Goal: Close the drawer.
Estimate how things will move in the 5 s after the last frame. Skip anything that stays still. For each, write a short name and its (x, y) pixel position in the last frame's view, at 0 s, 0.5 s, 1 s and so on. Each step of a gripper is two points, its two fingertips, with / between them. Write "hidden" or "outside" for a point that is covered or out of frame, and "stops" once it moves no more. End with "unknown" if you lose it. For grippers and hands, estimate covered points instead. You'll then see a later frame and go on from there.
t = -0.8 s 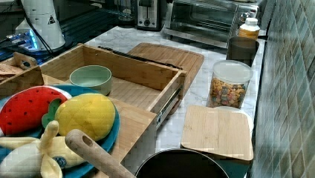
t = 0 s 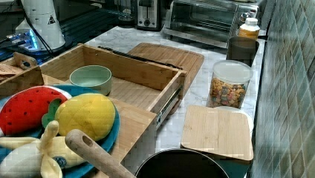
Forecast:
wooden drawer with black handle: (116, 82) (116, 82) (116, 82) (116, 82) (116, 82) (116, 82) (114, 83) (108, 88) (98, 95) (84, 107) (70, 118)
light green bowl: (91, 81) (91, 81) (91, 81) (91, 81) (91, 81) (91, 81) (88, 82) (82, 86) (78, 89) hidden hidden
black robot gripper: outside outside (162, 31)/(164, 30) (162, 42)/(164, 41) (157, 50)/(160, 49) (152, 58)/(154, 56) (145, 64)/(148, 62) (139, 68)/(142, 66) (130, 75)/(133, 73) (118, 87)/(121, 85) (107, 98)/(110, 96)

